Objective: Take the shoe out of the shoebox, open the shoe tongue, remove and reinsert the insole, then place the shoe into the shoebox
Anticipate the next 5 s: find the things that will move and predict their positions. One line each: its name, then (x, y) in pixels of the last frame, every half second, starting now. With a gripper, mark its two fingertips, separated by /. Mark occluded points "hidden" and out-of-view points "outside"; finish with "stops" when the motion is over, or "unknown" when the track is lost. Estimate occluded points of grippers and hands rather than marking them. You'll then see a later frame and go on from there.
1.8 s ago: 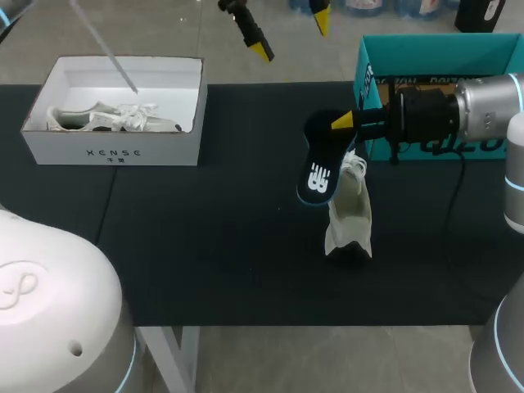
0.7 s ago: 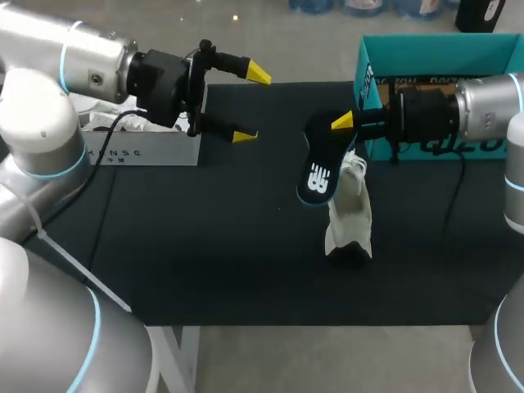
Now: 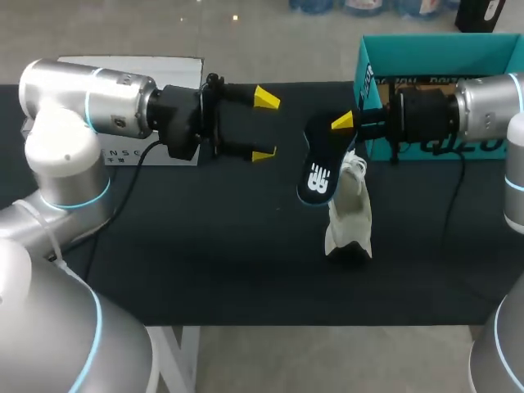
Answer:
black insole: (326, 156) (326, 156) (326, 156) (326, 156) (321, 157) (316, 158) (311, 163) (306, 167) (304, 169) stops
left gripper: (274, 155)/(279, 106) (302, 160)/(310, 112) (307, 156)/(315, 124) (311, 151)/(320, 137) (307, 150)/(316, 140) (302, 150)/(312, 142) (298, 154)/(307, 147) (293, 157)/(302, 151) stops
right gripper: (332, 127)/(336, 136) (332, 127)/(336, 136) (332, 127)/(336, 136) (332, 127)/(336, 136) (346, 117)/(355, 137) (360, 106)/(374, 138) (375, 115)/(406, 133) (391, 123)/(438, 129) (402, 130)/(442, 133) (413, 136)/(447, 137) (415, 137)/(447, 137)

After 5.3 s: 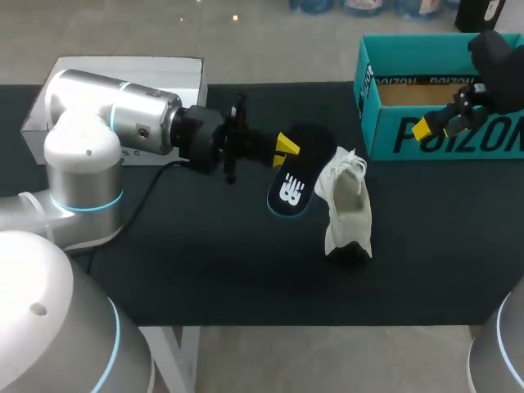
black insole: (301, 170) (301, 170) (301, 170) (301, 170) (309, 187) (323, 215) (338, 223) (345, 215) (351, 210) stops
left gripper: (290, 159)/(300, 152) (290, 159)/(300, 152) (290, 159)/(300, 152) (290, 159)/(300, 152) (298, 177)/(308, 171) (311, 208)/(321, 203) (326, 216)/(336, 211) (332, 210)/(341, 205) (342, 204)/(350, 200) (339, 203)/(346, 200) (338, 204)/(346, 201)
right gripper: (415, 136)/(446, 137) (415, 137)/(446, 138) (433, 148)/(471, 146) (447, 146)/(485, 143) stops

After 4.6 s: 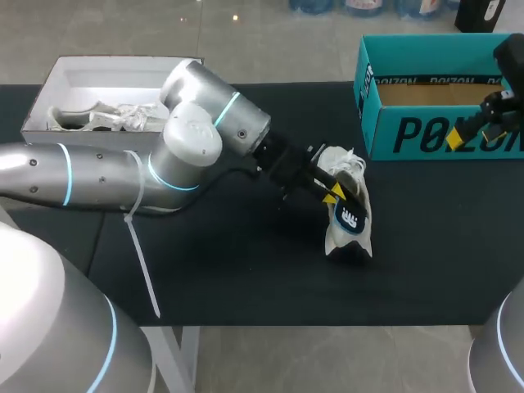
black insole: (349, 208) (348, 207) (347, 207) (348, 206) (349, 204) stops
left gripper: (338, 203)/(346, 200) (338, 204)/(346, 201) (337, 205)/(346, 202) (338, 210)/(349, 201) (339, 217)/(354, 198) (340, 224)/(359, 196) (342, 217)/(354, 204) (337, 200)/(345, 196) (339, 209)/(346, 205) (338, 217)/(346, 205) (335, 216)/(345, 200)

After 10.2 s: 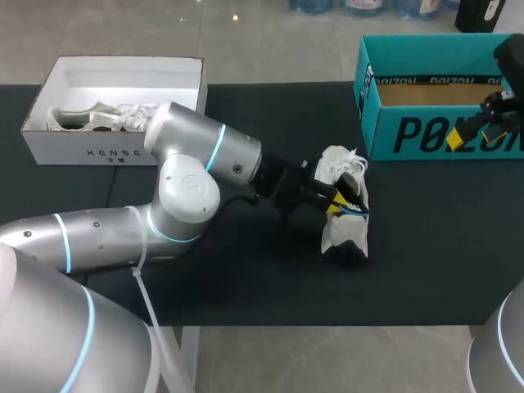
left gripper: (342, 211)/(349, 205) (338, 200)/(344, 195) (338, 214)/(344, 208) (322, 210)/(343, 186) (306, 213)/(343, 184) (308, 208)/(348, 191) (327, 210)/(350, 207) (337, 215)/(341, 214) (342, 223)/(347, 223) (343, 223)/(347, 223) (344, 214)/(348, 214)

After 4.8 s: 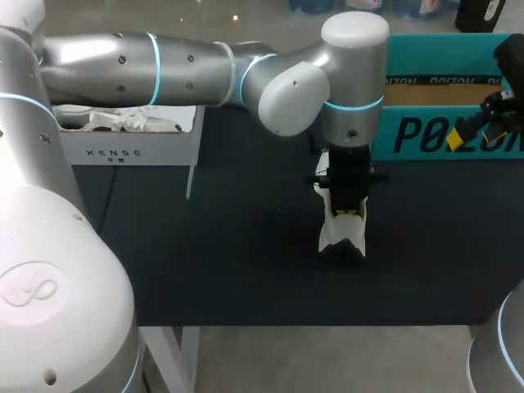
left gripper: (344, 216)/(348, 216) (343, 210)/(348, 210) (342, 205)/(349, 205) (333, 202)/(359, 204) (321, 193)/(370, 193) (322, 164)/(369, 162) (334, 170)/(358, 170) (344, 179)/(349, 180) (331, 182)/(347, 171) (321, 188)/(345, 162) (320, 204)/(340, 162)

